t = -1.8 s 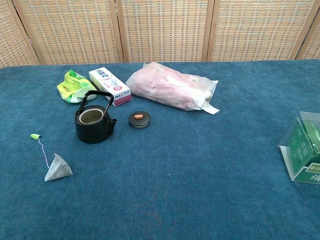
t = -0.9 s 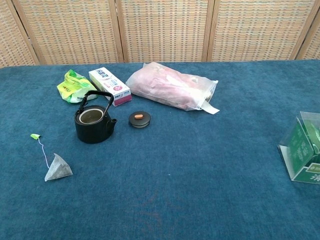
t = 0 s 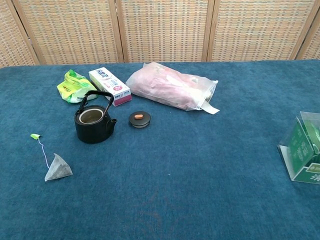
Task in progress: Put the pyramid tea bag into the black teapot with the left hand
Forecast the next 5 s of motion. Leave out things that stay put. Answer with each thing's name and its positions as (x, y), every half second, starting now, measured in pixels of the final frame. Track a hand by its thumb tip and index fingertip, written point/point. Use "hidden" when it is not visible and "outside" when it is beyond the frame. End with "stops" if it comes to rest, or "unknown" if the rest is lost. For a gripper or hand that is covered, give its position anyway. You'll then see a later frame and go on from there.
left robot hand: outside (0, 125)/(6, 101) (9, 130)/(19, 109) (21, 133)/(29, 119) (32, 135)/(36, 127) (35, 139)/(38, 131) (36, 139)/(39, 133) (38, 138)/(40, 134) (42, 137)/(41, 134) (42, 128)/(41, 125) (50, 107)/(48, 104)

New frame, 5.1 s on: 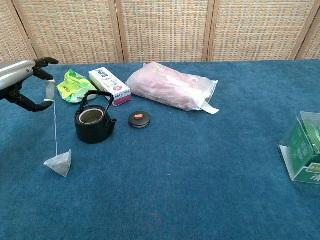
pyramid tea bag: (60, 163) (80, 139) (106, 113) (83, 112) (80, 114) stops
left robot hand: (51, 103)/(50, 99) (62, 83)/(61, 79) (69, 53)/(67, 49) (69, 48)/(66, 44) (67, 61)/(65, 58) (61, 75)/(59, 72) (49, 93)/(51, 88) (36, 106)/(42, 99) (26, 112)/(41, 92) (17, 113)/(40, 88) (20, 115)/(48, 101)

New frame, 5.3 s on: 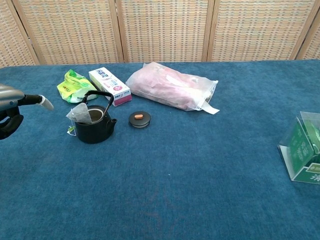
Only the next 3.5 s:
pyramid tea bag: (80, 114) (80, 114) (84, 112) (90, 116) (91, 119) stops
left robot hand: (22, 116)/(53, 109) (47, 125)/(77, 116) (56, 119)/(82, 110) (66, 125)/(89, 119) (66, 118)/(91, 108) (58, 109)/(85, 99) (20, 80)/(28, 61) outside

